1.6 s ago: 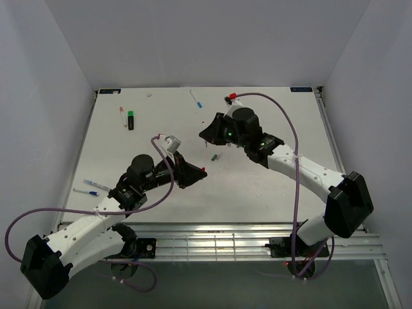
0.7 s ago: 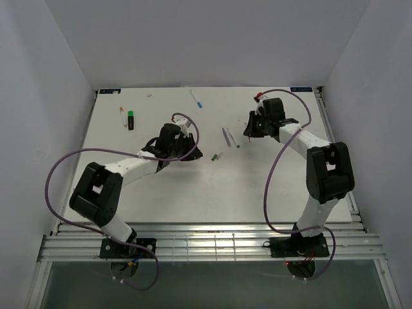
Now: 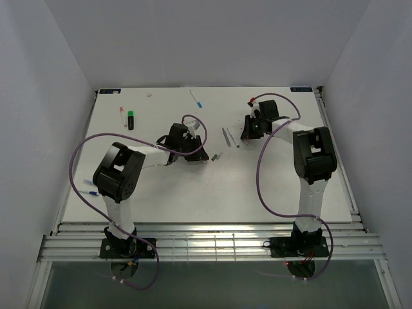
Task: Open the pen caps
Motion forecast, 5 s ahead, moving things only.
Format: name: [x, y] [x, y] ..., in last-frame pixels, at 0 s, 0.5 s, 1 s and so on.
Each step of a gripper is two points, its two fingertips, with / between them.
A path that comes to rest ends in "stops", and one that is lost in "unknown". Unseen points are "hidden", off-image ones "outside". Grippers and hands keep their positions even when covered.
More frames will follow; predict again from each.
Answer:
robot's left gripper: [206, 158]/[208, 158] [206, 158]/[210, 158] [195, 149]/[210, 148] [177, 130]/[194, 126] [169, 137]/[187, 131] [167, 134]/[184, 125] [165, 130]/[182, 122] [176, 103]/[190, 99] [193, 103]/[193, 103] [197, 97]/[197, 97] [207, 97]/[207, 97]
robot's right gripper: [242, 138]/[243, 138] [238, 138]/[242, 137] [237, 133]/[244, 133] [215, 101]/[227, 95] [201, 102]/[213, 92] [199, 109]/[209, 101] [197, 106]/[207, 100] [211, 87]/[224, 82] [233, 108]/[247, 104] [237, 117]/[251, 113] [239, 122]/[253, 118]

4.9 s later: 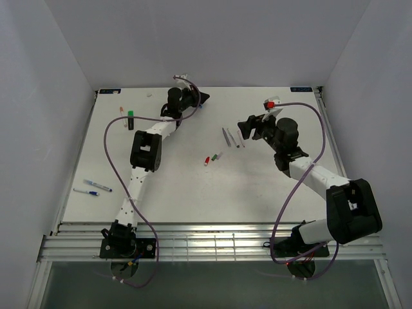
blue pen cap: [200, 105] [199, 106] [198, 106] [198, 107] hidden [189, 107] [189, 107] [189, 107] hidden hidden hidden
robot's left gripper: [208, 96]/[208, 96] [200, 97]/[200, 97] [200, 98]/[200, 98] [199, 101]/[199, 101] [198, 111]/[198, 111] [201, 122]/[201, 122] [178, 86]/[188, 88] [178, 102]/[190, 103] [186, 104]/[196, 107] [188, 105]/[191, 106] [190, 107]/[191, 107]

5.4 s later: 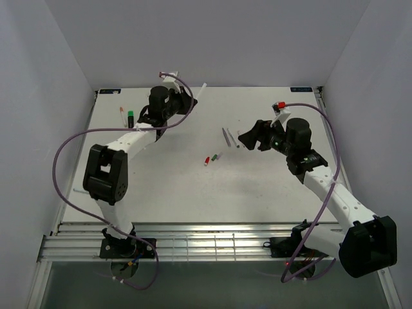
white pen with blue tip: [200, 93] [215, 139] [221, 148] [221, 150] [221, 152] [222, 152] [222, 153] [222, 154] [220, 150] [222, 131] [247, 132]
blue pen cap: hidden hidden [213, 158] [213, 162] [214, 165] [215, 164] [216, 166] [216, 167] hidden hidden hidden
robot's left gripper: [195, 102]/[197, 102] [205, 149]/[206, 149] [211, 157]/[212, 157] [214, 160]/[215, 160] [211, 164]/[217, 166] [213, 169]/[219, 172] [218, 168]/[222, 171] [221, 171]/[222, 172] [219, 166]/[220, 167] [209, 153]/[210, 154] [195, 161]/[196, 161]
robot's right gripper: [239, 136]/[252, 135] [233, 151]/[241, 152] [218, 155]/[226, 156] [216, 147]/[221, 148] [217, 146]/[218, 146] [217, 145]/[218, 146] [216, 150]/[216, 150] [215, 150]/[216, 150] [212, 146]/[213, 146] [215, 130]/[217, 131] [244, 131]/[245, 131]

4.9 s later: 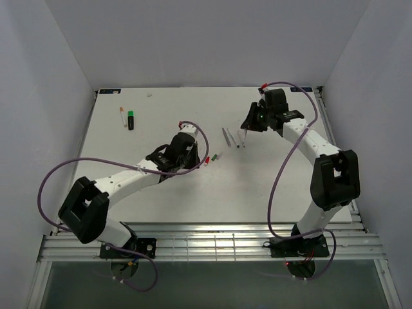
white pen with blue tip: [247, 131] [252, 138] [250, 141] [248, 141] [247, 140] [247, 140] [247, 140] [247, 140] [247, 140] [247, 140] hidden
black highlighter with green tip: [131, 122] [131, 122] [131, 122] [131, 122] [131, 122] [131, 122] [131, 122] [131, 122] [131, 122] [141, 120] [168, 134]
green highlighter cap: [131, 113] [131, 113] [131, 113] [131, 113] [131, 113] hidden hidden hidden hidden hidden [173, 126]
robot's left gripper: [197, 160]/[198, 160] [191, 159]/[192, 159] [197, 157]/[199, 157] [193, 158]/[201, 158] [163, 131]/[175, 127] [138, 105]/[147, 102] [121, 115]/[133, 111] [125, 116]/[137, 112] [128, 118]/[140, 115] [139, 116]/[143, 114] [166, 129]/[170, 127]
robot's right gripper: [242, 127]/[243, 127] [249, 138]/[250, 138] [248, 138]/[250, 139] [244, 136]/[249, 136] [245, 127]/[255, 128] [235, 131]/[243, 132] [233, 134]/[241, 134] [233, 135]/[241, 135] [233, 137]/[241, 137] [233, 136]/[241, 136] [210, 155]/[217, 153]

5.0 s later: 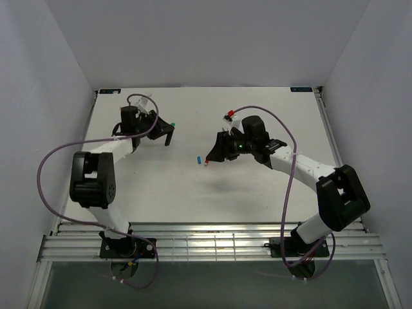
black highlighter with green tip: [169, 135] [171, 147] [173, 156] [174, 158] [181, 167] [193, 170] [193, 169] [192, 171] [191, 172] [191, 171] [206, 180]
green highlighter cap: [173, 126] [173, 135] [172, 144] [169, 146] [176, 156] [188, 159] [185, 156] [186, 159] [185, 160] [182, 149] [178, 135]
robot's left gripper: [169, 130]/[173, 128] [177, 141]/[180, 139] [171, 150]/[175, 147] [168, 150]/[171, 147] [167, 148]/[177, 145] [175, 155]/[185, 158] [182, 156]/[188, 159] [185, 155]/[189, 158] [188, 157]/[189, 158] [187, 152]/[188, 152] [181, 132]/[182, 131]
robot's right gripper: [207, 157]/[215, 155] [183, 172]/[191, 168] [168, 163]/[176, 159] [167, 160]/[169, 159] [173, 169]/[175, 169] [186, 175]/[187, 174] [184, 173]/[184, 173] [184, 175]/[184, 174] [183, 176]/[182, 176] [183, 172]/[183, 172] [199, 183]/[200, 182]

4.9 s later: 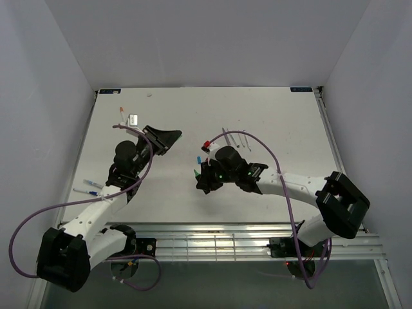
black highlighter with green tip: [202, 183] [232, 160] [263, 132] [260, 134] [254, 135] [250, 136] stops
green highlighter cap: [178, 135] hidden [191, 156] [192, 157] stops
white pen with orange cap: [123, 117] [123, 117] [123, 117] [123, 117] [123, 117] hidden hidden hidden hidden hidden [219, 137]
robot's left gripper: [179, 132]/[181, 131] [184, 144]/[186, 143] [189, 155]/[192, 154] [192, 156]/[195, 155] [188, 158]/[196, 155] [152, 125]/[165, 118] [123, 118]/[134, 112] [117, 121]/[126, 116] [124, 114]/[124, 114] [137, 121]/[137, 121] [177, 142]/[177, 142]
robot's right gripper: [197, 185]/[199, 184] [228, 162]/[230, 162] [259, 134]/[261, 135] [259, 135]/[261, 135] [251, 135]/[256, 136] [248, 133]/[255, 134] [239, 127]/[248, 127] [241, 137]/[250, 137] [241, 135]/[250, 135] [235, 145]/[242, 144] [225, 164]/[231, 163]

